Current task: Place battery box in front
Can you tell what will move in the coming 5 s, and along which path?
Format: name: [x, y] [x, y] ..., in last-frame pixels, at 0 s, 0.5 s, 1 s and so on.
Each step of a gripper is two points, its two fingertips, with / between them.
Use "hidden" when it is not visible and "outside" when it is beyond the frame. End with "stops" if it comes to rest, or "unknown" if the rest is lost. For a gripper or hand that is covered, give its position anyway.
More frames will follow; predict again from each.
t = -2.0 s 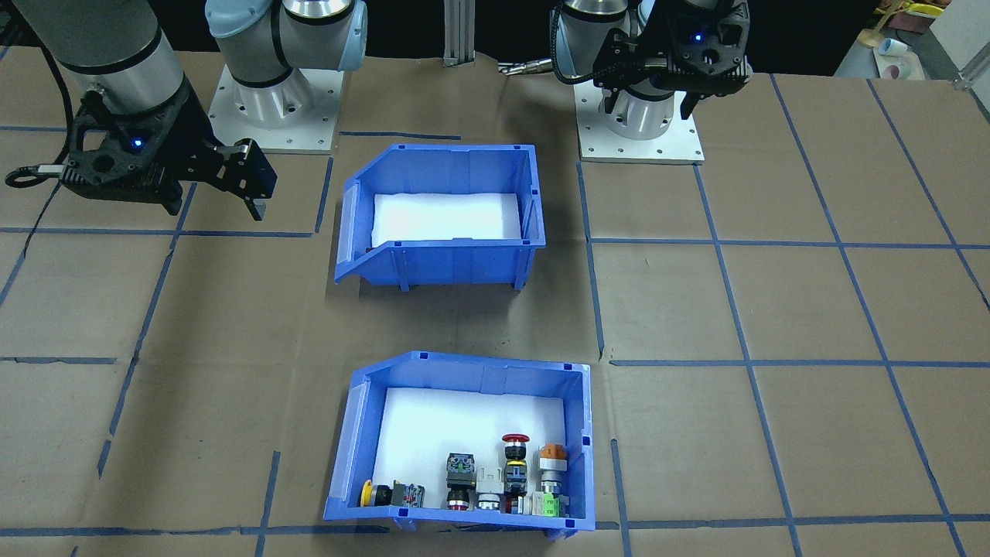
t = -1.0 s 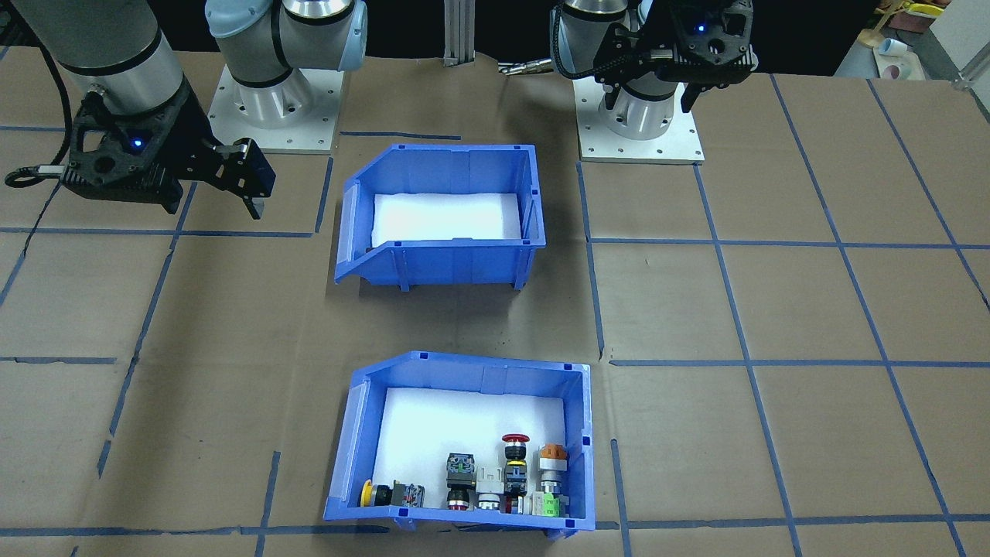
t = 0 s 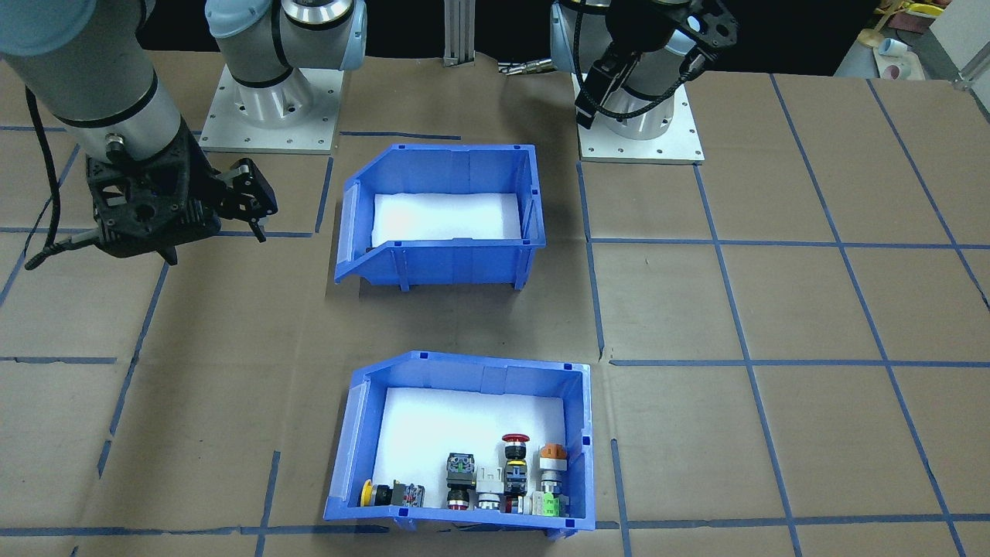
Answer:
blue bin with black batteries: [442, 217] [442, 217] [442, 217] [442, 217] [442, 217] [442, 217] [442, 217] [442, 217] [456, 215] [469, 215] [492, 273]
blue bin with colourful push buttons: [463, 442] [463, 442] [463, 442] [463, 442] [463, 442] [463, 448] [451, 453] [417, 447] [292, 422] [168, 395] [149, 347]
left gripper: [261, 241]/[172, 265] [329, 298]/[272, 323] [400, 343]/[365, 363] [472, 386]/[457, 402] [498, 407]/[491, 421] [499, 412]/[495, 423] [488, 406]/[485, 413] [455, 390]/[452, 398] [317, 360]/[314, 369] [179, 330]/[176, 340] [149, 285]/[146, 294]
right gripper: [583, 127]/[637, 111] [531, 125]/[555, 103] [501, 125]/[515, 107] [474, 124]/[482, 112] [463, 131]/[468, 121] [465, 146]/[468, 137] [469, 159]/[470, 151] [469, 161]/[470, 153] [481, 165]/[483, 157] [494, 170]/[495, 162] [517, 222]/[518, 214]

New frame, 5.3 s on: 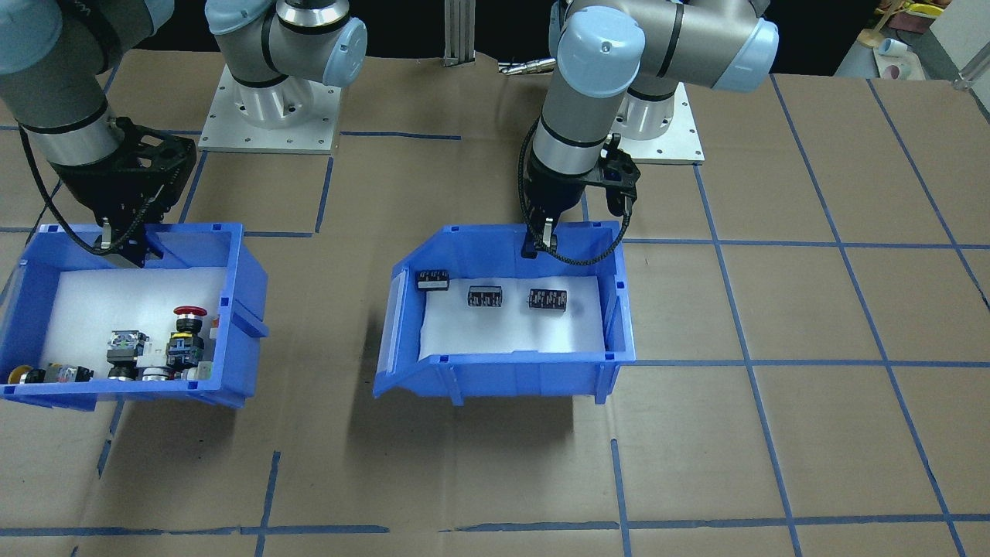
blue bin with black batteries: [507, 313] [490, 370] [473, 426] [463, 434] [454, 442] [444, 450] stops
blue bin with colourful push buttons: [136, 316] [139, 305] [142, 294] [146, 289] [150, 284] [154, 279] [189, 259] [228, 243] [271, 235] [308, 233] [345, 240]
left gripper: [128, 255]/[127, 263] [135, 245]/[134, 253] [142, 235]/[141, 243] [147, 231]/[145, 239] [151, 227]/[150, 235] [156, 223]/[154, 231] [193, 204]/[191, 211] [233, 187]/[232, 195] [279, 181]/[279, 188] [320, 179]/[320, 186] [361, 186]/[361, 194]
right gripper: [532, 257]/[534, 249] [518, 312]/[520, 304] [504, 366]/[506, 358] [498, 386]/[501, 377] [491, 407]/[497, 395] [485, 427]/[492, 414] [510, 369]/[574, 353] [539, 305]/[642, 290] [571, 241]/[661, 233] [580, 194]/[662, 197] [590, 161]/[669, 170]

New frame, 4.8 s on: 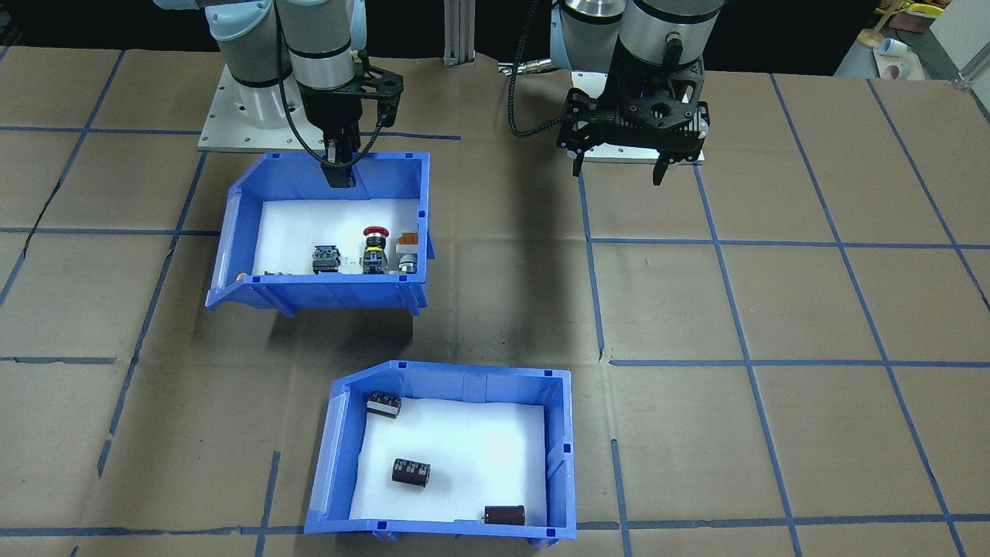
blue bin with colourful push buttons: [325, 234] [368, 247] [398, 257] stops
left gripper: [340, 179]/[340, 187] [385, 194]/[385, 202] [414, 204]/[413, 212] [406, 202]/[405, 211] [398, 200]/[397, 211] [380, 186]/[363, 212] [348, 175]/[306, 212] [309, 188]/[249, 209] [269, 201]/[193, 206] [246, 213]/[158, 207] [261, 220]/[176, 214]
right gripper: [575, 176]/[656, 186] [607, 143]/[685, 151] [628, 121]/[706, 127] [629, 120]/[706, 125] [629, 119]/[707, 124] [630, 119]/[707, 124] [630, 121]/[708, 126] [632, 126]/[710, 131] stops

